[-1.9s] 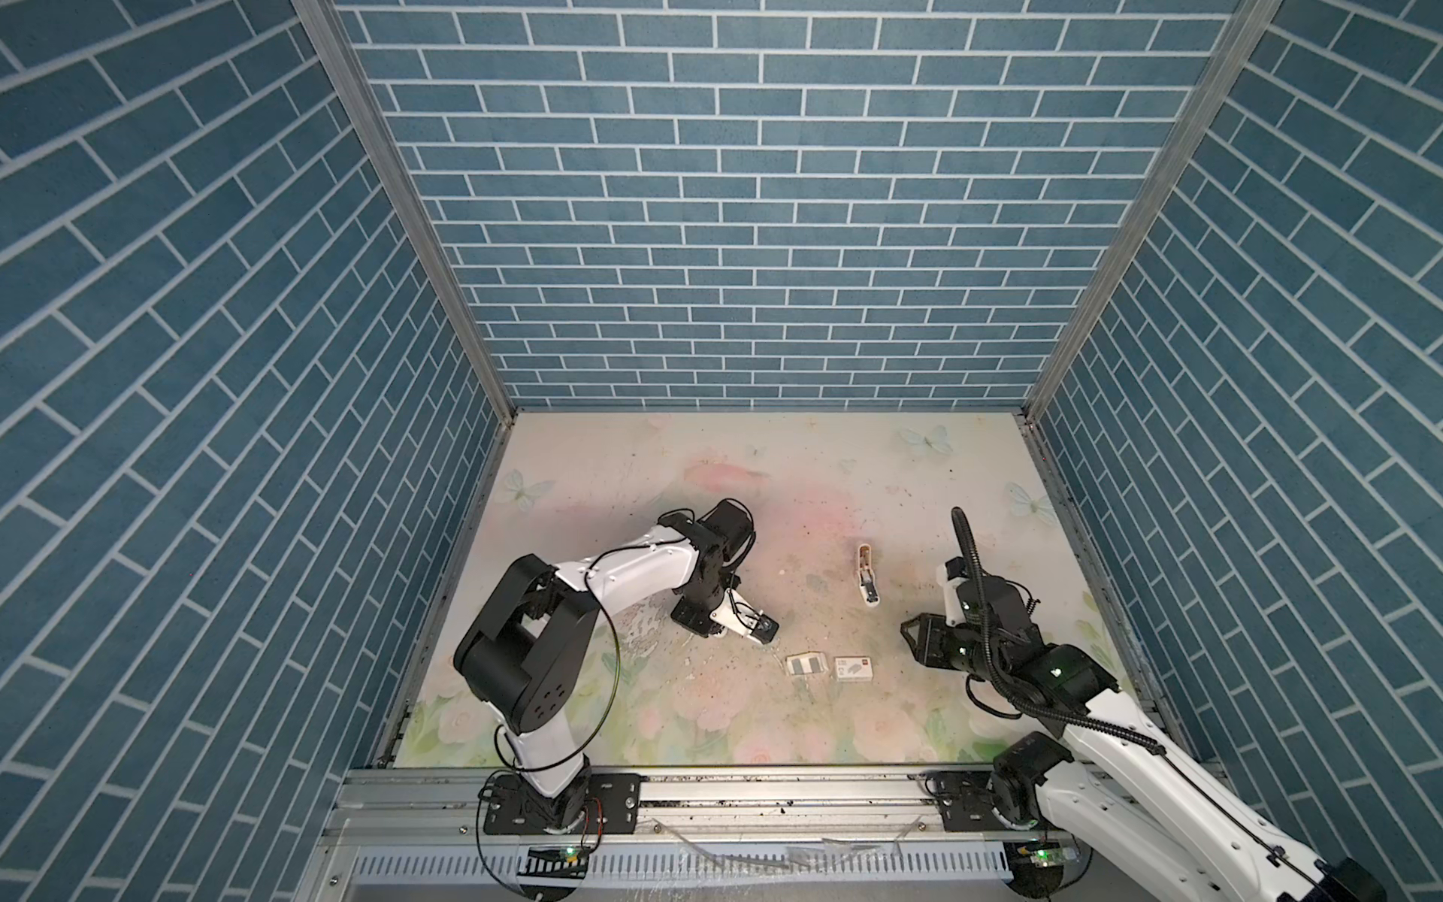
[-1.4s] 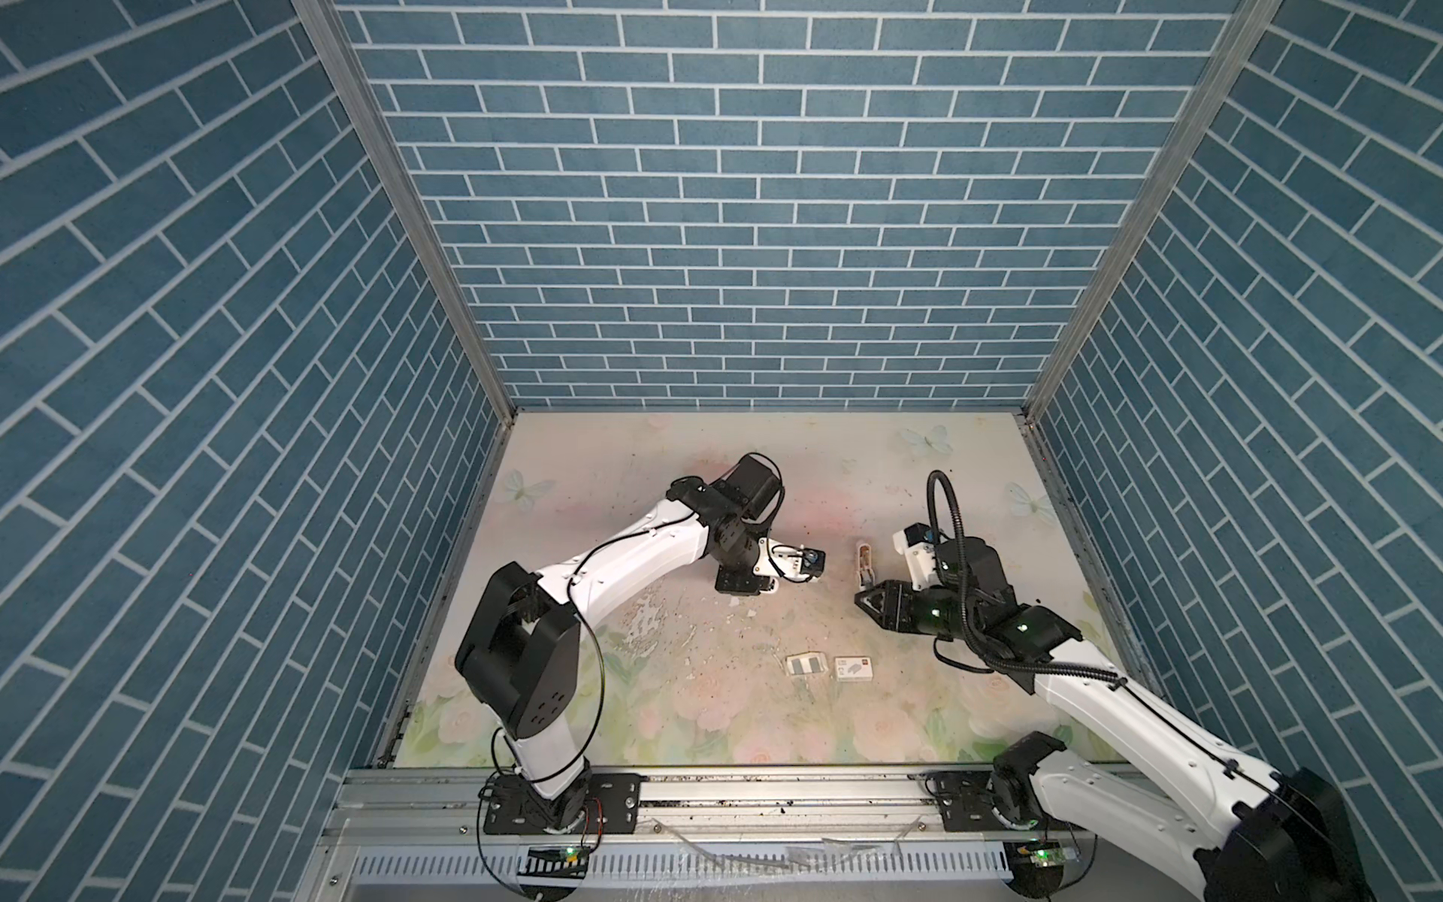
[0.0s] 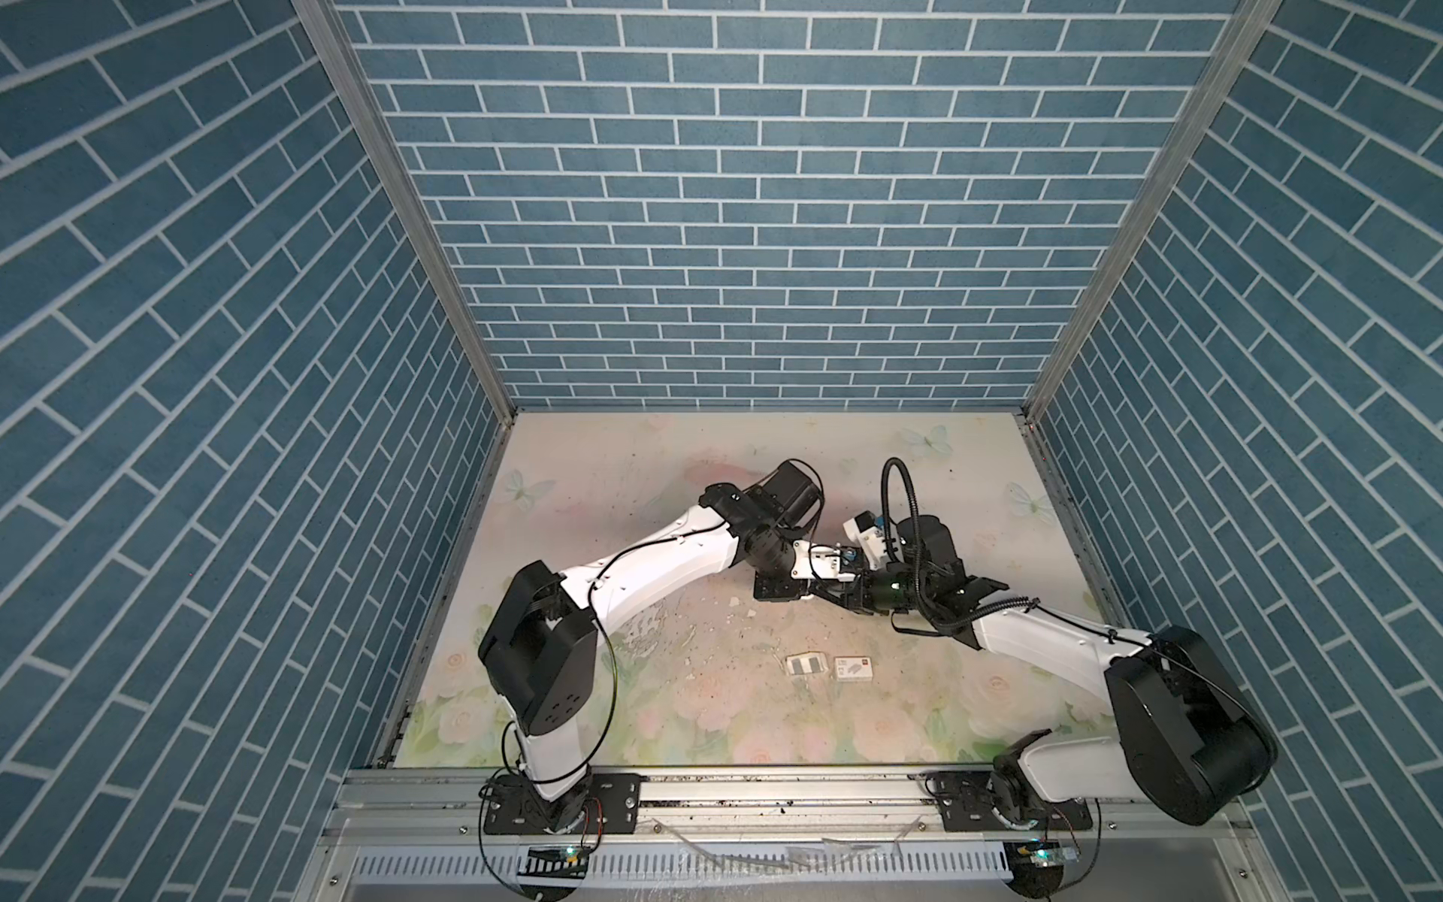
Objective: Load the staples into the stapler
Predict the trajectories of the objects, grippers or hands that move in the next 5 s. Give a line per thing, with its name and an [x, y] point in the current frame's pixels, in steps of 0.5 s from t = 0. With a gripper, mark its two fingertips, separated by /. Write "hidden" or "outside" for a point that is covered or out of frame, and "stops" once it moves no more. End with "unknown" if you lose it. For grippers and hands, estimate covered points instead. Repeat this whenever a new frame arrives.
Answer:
pink and white stapler: hidden [803, 589] [789, 574] [795, 577] [812, 584] [815, 583] stops
robot's left gripper: [804, 580]/[803, 593] [819, 568]/[820, 582] [815, 552]/[817, 565] [821, 550]/[823, 560] [831, 553]/[833, 561] [835, 554]/[836, 561] [844, 554]/[845, 560] [846, 555]/[847, 561] [843, 553]/[846, 568] [763, 512]/[779, 534] [702, 491]/[730, 518]

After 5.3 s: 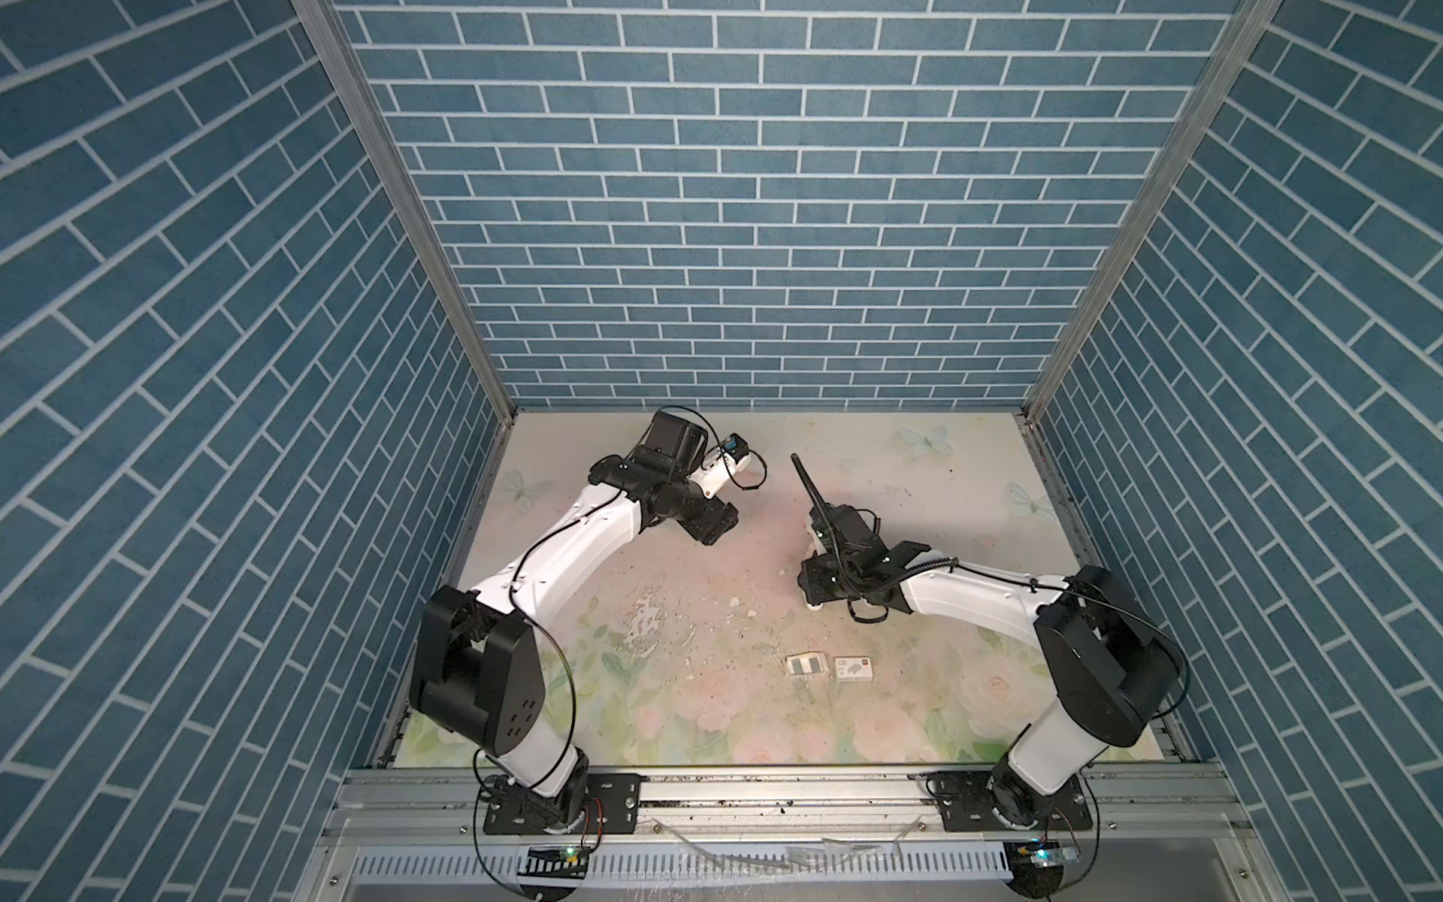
robot's right gripper: [800, 581]/[813, 579] [796, 591]/[810, 588] [794, 595]/[811, 591] [793, 595]/[813, 590] [799, 618]/[814, 613] [799, 655]/[811, 651] [798, 659]/[810, 657] [792, 664]/[803, 661] [788, 666]/[799, 663] stops

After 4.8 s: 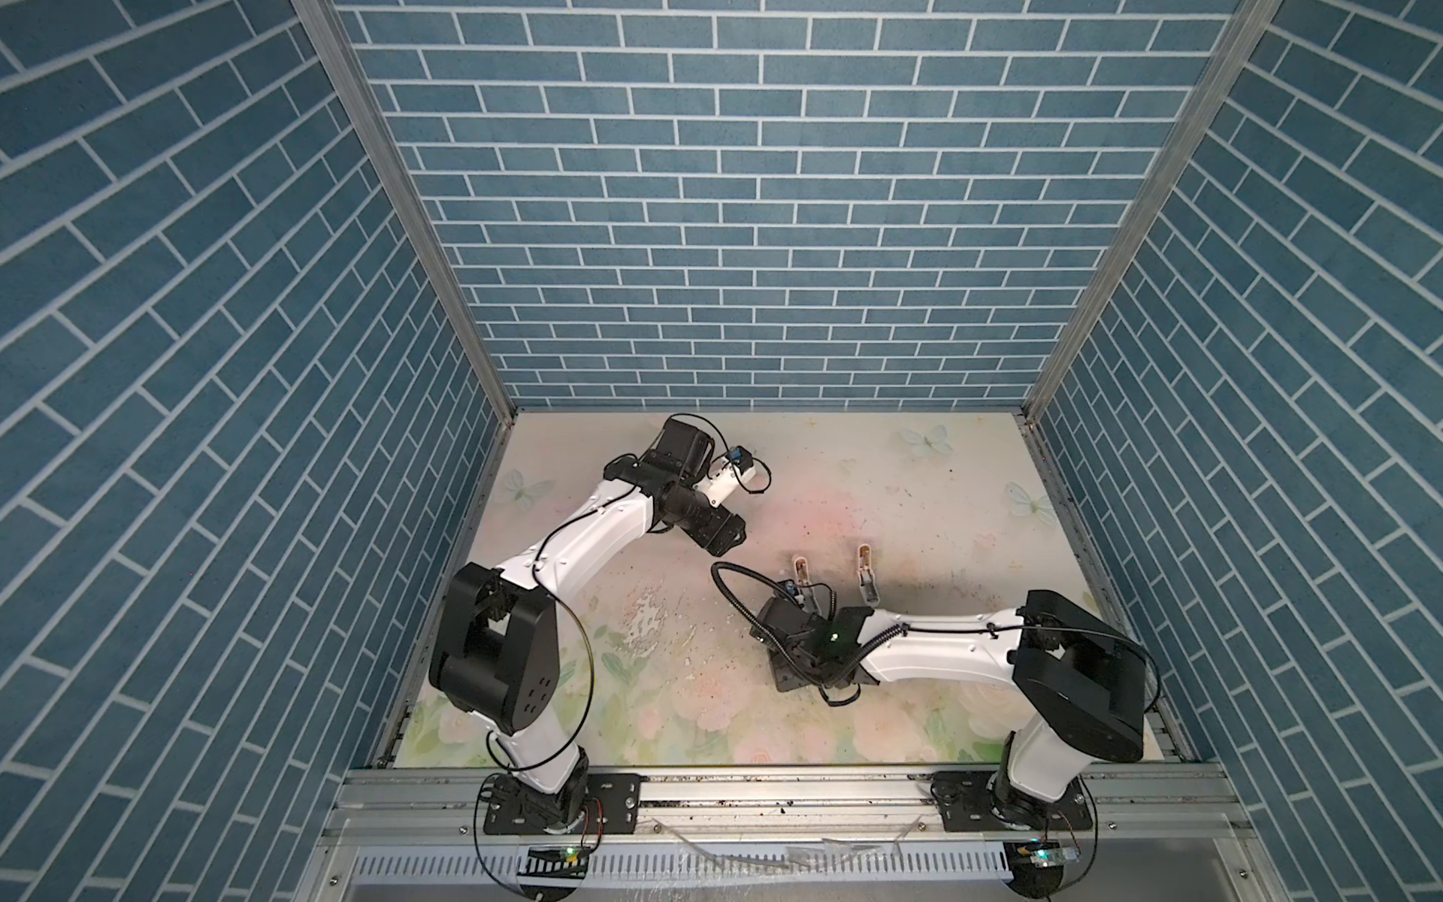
robot's right gripper: [785, 663]/[791, 662] [784, 653]/[790, 651] [785, 642]/[791, 641] [805, 604]/[811, 603] stops

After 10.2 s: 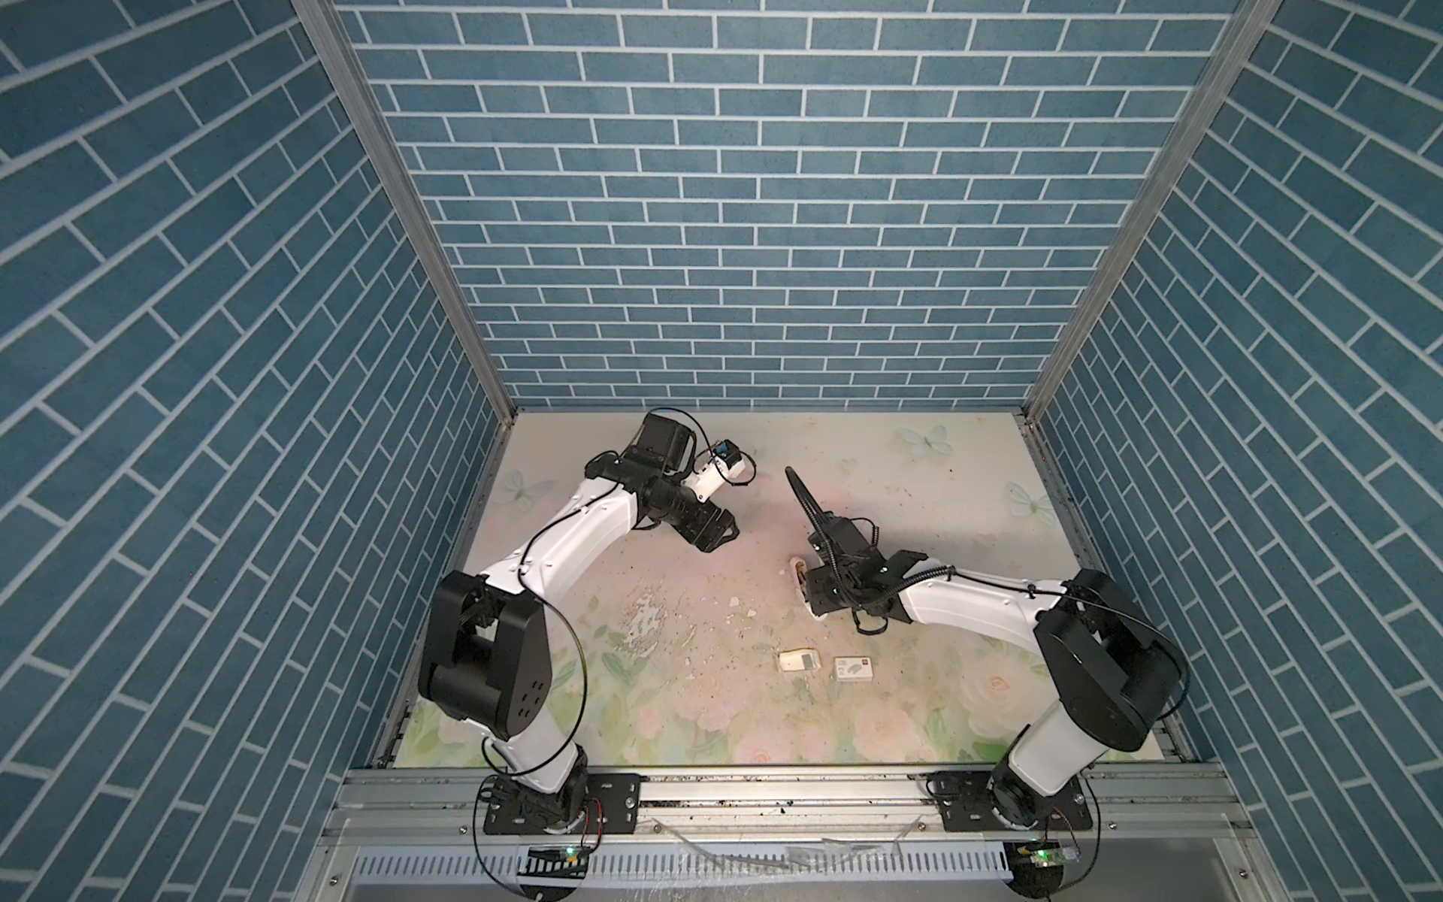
robot's right gripper: [809, 587]/[827, 583] [807, 587]/[825, 582] [810, 592]/[828, 587] [812, 590]/[830, 586] [805, 591]/[825, 586] [804, 603]/[823, 598] [797, 600]/[814, 595] [795, 595]/[813, 590] [808, 606]/[827, 601] [785, 659]/[802, 654] [790, 658]/[804, 655]

